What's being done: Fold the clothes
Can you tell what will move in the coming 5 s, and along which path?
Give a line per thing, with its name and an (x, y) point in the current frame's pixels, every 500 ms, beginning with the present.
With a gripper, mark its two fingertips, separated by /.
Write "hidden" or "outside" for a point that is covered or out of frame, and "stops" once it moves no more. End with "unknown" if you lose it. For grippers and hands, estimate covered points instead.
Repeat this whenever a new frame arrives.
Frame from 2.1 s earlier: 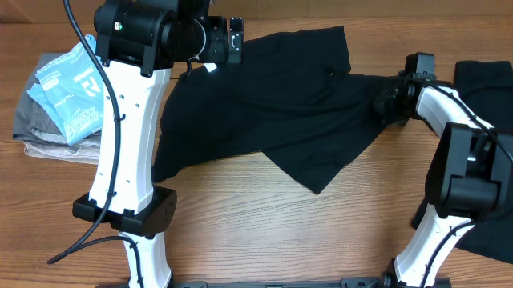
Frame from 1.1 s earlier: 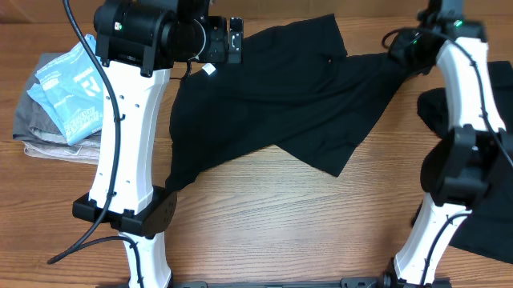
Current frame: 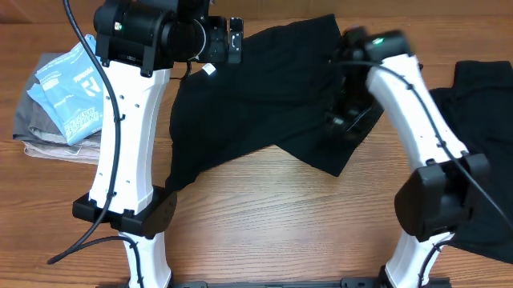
robot's left gripper: (192, 45)/(240, 44) (192, 45)/(240, 44) (192, 45)/(240, 44) (192, 45)/(240, 44) (192, 45)/(240, 44) (192, 45)/(240, 44) (159, 63)/(207, 53) (120, 122)/(157, 107) (146, 176)/(175, 166) (168, 187)/(192, 179) (176, 182)/(177, 182)
robot's right gripper: (330, 134)/(340, 138) (324, 171)/(335, 176) (323, 172)/(336, 181) (335, 170)/(347, 180) (338, 174)/(338, 174) stops

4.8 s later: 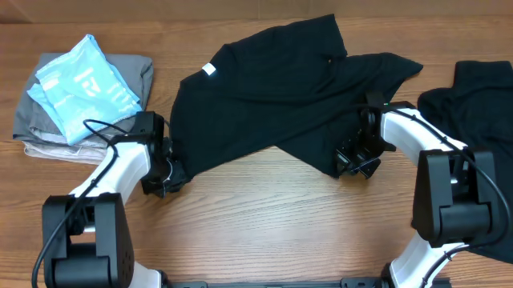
black t-shirt with white tag: (280, 99) (290, 104) (302, 118) (306, 121) (306, 123) stops
robot's left gripper: (174, 187)/(181, 184) (175, 173)/(175, 173) (170, 168)/(170, 168) (176, 176)/(177, 176) (178, 191)/(178, 190) (164, 189)/(185, 177) (193, 172)/(193, 172) (197, 196)/(197, 196) (183, 191)/(196, 191) (180, 191)/(198, 192) (188, 189)/(189, 189)
robot's right gripper: (339, 174)/(339, 174) (360, 188)/(360, 188) (400, 213)/(401, 213) (410, 221)/(410, 221) (417, 219)/(417, 219) (408, 197)/(434, 214) (388, 163)/(410, 179) (378, 156)/(403, 172) stops

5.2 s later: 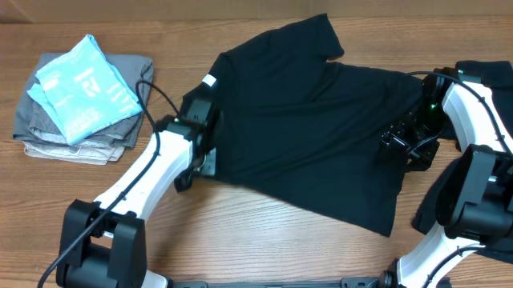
robot's left gripper: (192, 170)/(192, 170) (196, 140)/(203, 140) (181, 134)/(209, 131) (192, 189)/(220, 194) (191, 182)/(215, 190) (197, 184)/(208, 188) (197, 186)/(207, 190) (201, 187)/(205, 189) (199, 197)/(199, 197) (208, 185)/(208, 185) (206, 150)/(207, 151)

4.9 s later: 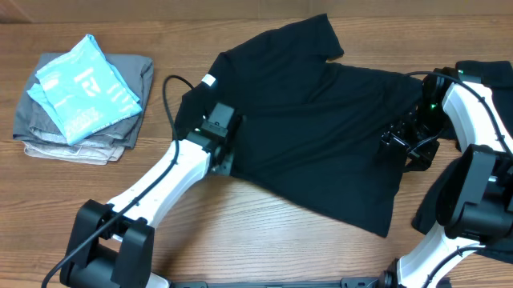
robot's left gripper: (207, 158)/(208, 158) (211, 132)/(216, 133) (205, 162)/(222, 165) (207, 199)/(223, 202) (208, 194)/(225, 196) (209, 166)/(225, 169) (214, 152)/(233, 155) (217, 156)/(227, 159) (217, 167)/(217, 167) (213, 195)/(213, 195) (202, 208)/(214, 210)
robot's right gripper: (378, 154)/(402, 170) (378, 154)/(402, 170) (378, 153)/(402, 169) (378, 153)/(402, 169) (378, 153)/(402, 169) (378, 153)/(402, 169) (378, 153)/(402, 169) (378, 153)/(402, 169) (384, 161)/(399, 171) (386, 164)/(401, 174) (391, 164)/(408, 176)

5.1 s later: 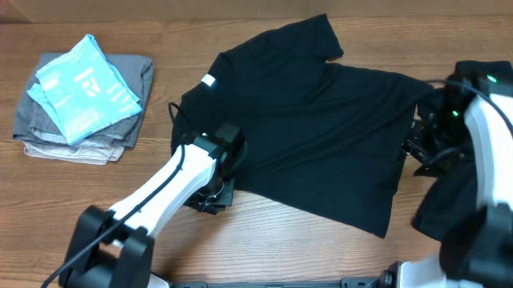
black t-shirt with white tag: (297, 126) (297, 126) (297, 126) (297, 126) (287, 125) (277, 123) (274, 121) stops
robot's left gripper: (203, 206)/(215, 207) (235, 124)/(237, 124) (268, 61)/(269, 61) (242, 52)/(243, 52) (230, 57)/(231, 57) (192, 54)/(197, 54) (174, 40)/(191, 36) (150, 67)/(172, 60) (152, 87)/(174, 80) (160, 105)/(180, 98) (162, 116)/(180, 110)
robot's right gripper: (396, 162)/(414, 174) (410, 168)/(412, 170) (406, 153)/(420, 164) (401, 159)/(423, 176) (402, 158)/(423, 175) (400, 153)/(425, 174) (399, 163)/(424, 183) (377, 204)/(394, 221) (355, 203)/(370, 220) (358, 209)/(374, 229) (365, 213)/(366, 215)

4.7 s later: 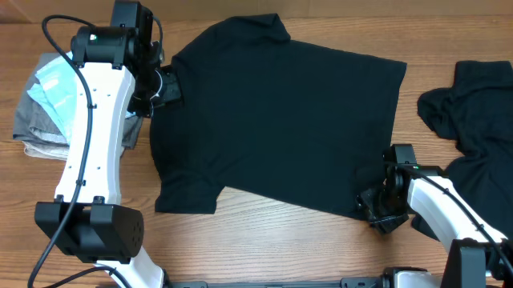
black t-shirt with white tag: (272, 120) (272, 120) (272, 120) (272, 120) (272, 120) (272, 125) (274, 139) (276, 134) (281, 124) (286, 114) (287, 113)
robot's left gripper: (161, 108)/(181, 102) (161, 130)/(179, 124) (155, 206)/(179, 195) (163, 215)/(188, 196) (166, 215)/(181, 204) (175, 209)/(176, 209) (172, 224)/(172, 224) (166, 194)/(166, 194) (174, 155)/(174, 155) (202, 118)/(203, 118) (201, 110)/(201, 110)
robot's right gripper: (359, 209)/(373, 227) (365, 214)/(365, 214) (365, 214)/(365, 214) (365, 214)/(365, 214) (365, 214)/(365, 214) (367, 222)/(367, 222) (380, 231)/(380, 231) (381, 212)/(381, 212) (388, 190)/(388, 190) (384, 164)/(384, 164) (389, 160)/(389, 160)

